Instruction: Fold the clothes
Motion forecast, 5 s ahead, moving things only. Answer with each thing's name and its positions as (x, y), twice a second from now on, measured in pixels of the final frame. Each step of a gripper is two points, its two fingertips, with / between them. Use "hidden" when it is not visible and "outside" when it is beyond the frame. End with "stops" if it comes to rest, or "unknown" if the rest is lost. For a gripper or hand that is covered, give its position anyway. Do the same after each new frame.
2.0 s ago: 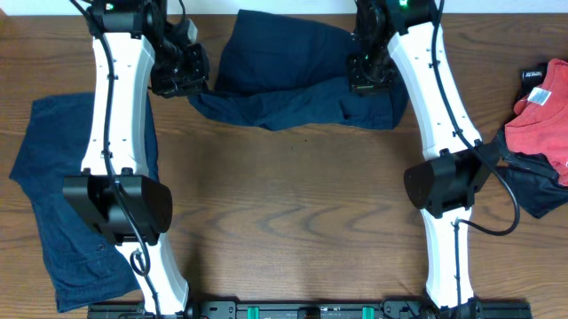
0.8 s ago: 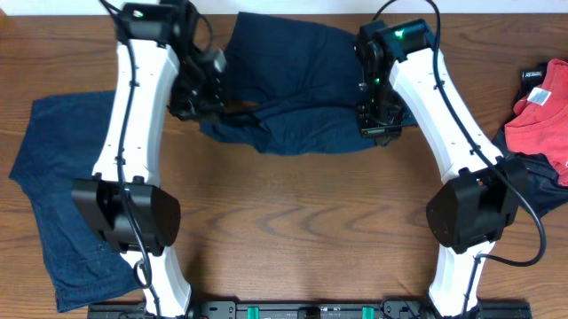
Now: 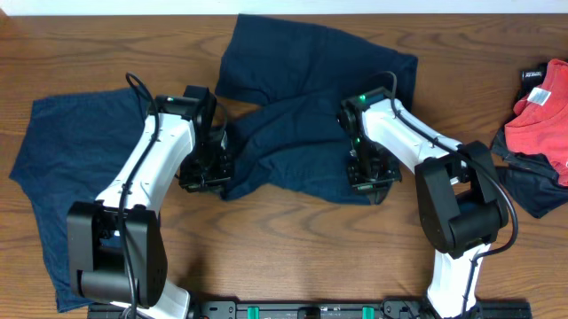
navy blue shorts: (316, 111) (322, 126) (321, 126) stops
robot's left gripper: (223, 193)/(224, 193) (221, 194)/(222, 194) (204, 197)/(238, 192) (214, 182)/(236, 178) (220, 131)/(231, 129) (213, 133)/(237, 132) (210, 184)/(244, 181) (212, 187)/(246, 184) (213, 196)/(246, 193) (215, 187)/(248, 184) (216, 183)/(248, 181)
robot's right gripper: (377, 203)/(377, 203) (404, 214)/(404, 214) (388, 209)/(431, 212) (388, 172)/(433, 176) (395, 118)/(441, 120) (380, 144)/(417, 141) (357, 197)/(394, 190) (369, 201)/(413, 201) (388, 208)/(430, 218) (390, 191)/(428, 205) (398, 177)/(426, 193)

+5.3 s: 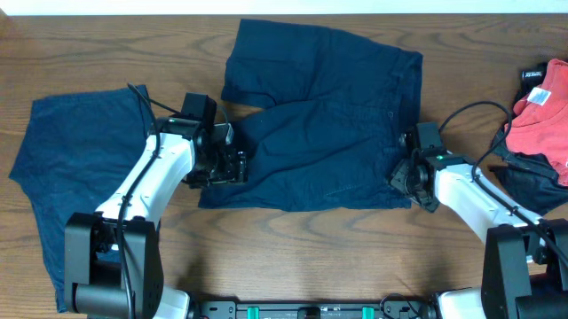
robot's left gripper: (217, 181)/(247, 179) (227, 179)/(238, 178) (210, 191)/(234, 188) (198, 198)/(232, 192) (203, 212)/(237, 204) (208, 215)/(242, 204) (211, 204)/(232, 197) (214, 197)/(226, 194) (221, 192)/(222, 192) stops
robot's right gripper: (400, 182)/(424, 197) (412, 187)/(412, 187) (406, 183)/(420, 192) (406, 183)/(422, 194) (404, 183)/(425, 196) (403, 182)/(426, 197) (405, 184)/(423, 195) (414, 188)/(414, 188) (415, 179)/(415, 179) (393, 170)/(417, 179) (371, 199)/(402, 209)

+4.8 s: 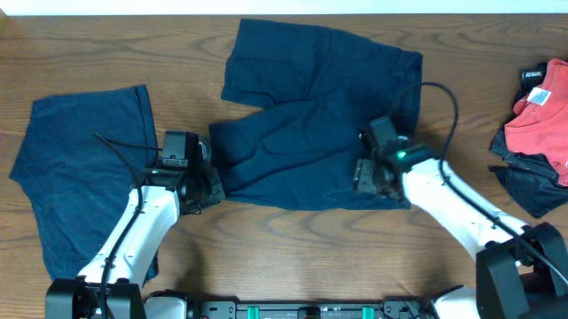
navy blue shorts: (319, 122) (318, 121) (318, 121) (318, 117) (316, 120) (309, 132) (300, 145) (309, 151) (324, 154) (338, 152) (343, 145)
robot's left gripper: (218, 193)/(218, 193) (217, 194)/(218, 193) (216, 194)/(217, 194) (211, 196)/(212, 195) (200, 179)/(201, 179) (188, 188)/(188, 188) (182, 203)/(183, 203) (179, 217)/(180, 216) (181, 213)/(182, 213) (183, 184)/(184, 183) (201, 154)/(202, 154)
robot's right gripper: (362, 183)/(394, 190) (385, 194)/(415, 208) (393, 187)/(393, 187) (395, 189)/(395, 189) (410, 178)/(410, 178) (406, 186)/(406, 186) (386, 191)/(386, 191) (391, 201)/(391, 201) (429, 205)/(429, 205) (433, 207)/(433, 207) (438, 198)/(438, 198)

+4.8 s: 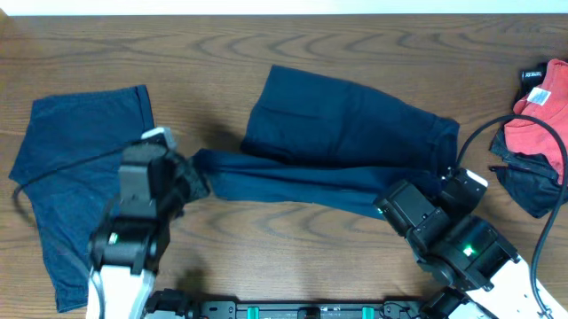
navy blue shorts: (343, 147) (343, 141) (346, 138) (348, 136) (350, 134) (353, 123) (351, 115) (358, 105) (363, 99) (359, 97) (339, 94)
robot's left gripper: (195, 162)/(195, 162) (202, 127)/(203, 126) (241, 115)/(242, 115) (245, 112)/(246, 112) (244, 94)/(245, 94) (245, 76)/(246, 76) (246, 66)/(247, 66) (242, 68)/(244, 68) (238, 67)/(245, 67) (234, 100)/(275, 102) (214, 109)/(252, 102)
robot's right gripper: (435, 205)/(435, 205) (439, 185)/(439, 185) (429, 167)/(429, 167) (458, 163)/(458, 163) (463, 154)/(463, 154) (468, 124)/(468, 124) (460, 113)/(460, 113) (469, 88)/(469, 88) (456, 89)/(456, 89) (423, 103)/(423, 103) (389, 112)/(389, 112)

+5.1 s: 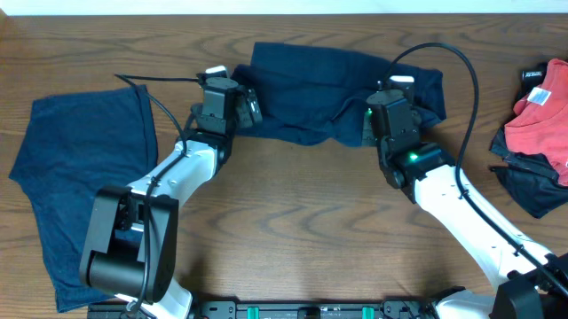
navy blue shorts: (335, 94) (327, 95) (324, 100) (330, 114) stops
robot's left gripper: (214, 105)/(251, 96) (218, 102)/(252, 87) (212, 104)/(245, 88) (214, 113)/(247, 96) (217, 129)/(249, 112) (236, 127)/(258, 117) (224, 127)/(255, 113) (212, 125)/(240, 111) (217, 123)/(239, 112) (223, 127)/(240, 117) (227, 122)/(236, 117)
robot's right gripper: (386, 112)/(386, 112) (368, 117)/(368, 117) (381, 133)/(381, 133) (403, 160)/(403, 160) stops

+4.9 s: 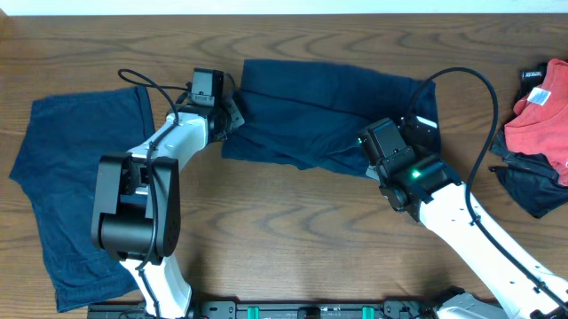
navy blue shorts: (331, 117) (324, 116) (316, 115) (324, 118) (338, 133) (348, 144) (346, 135) (350, 135) (344, 135) stops
robot's left gripper: (230, 121)/(234, 119) (232, 117)/(233, 117) (210, 99)/(211, 99) (209, 121)/(210, 121) (221, 147)/(222, 147) (230, 161)/(232, 161) (227, 123)/(228, 122) (246, 110)/(247, 110) (238, 101)/(239, 100) (244, 107)/(245, 107) (248, 107)/(249, 107)
robot's right gripper: (399, 159)/(399, 159) (398, 158)/(398, 158) (402, 149)/(402, 149) (430, 139)/(430, 139) (438, 167)/(438, 167) (436, 187)/(436, 187) (442, 163)/(442, 163) (441, 156)/(441, 156) (442, 161)/(442, 161) (443, 182)/(443, 182) (446, 168)/(446, 168)

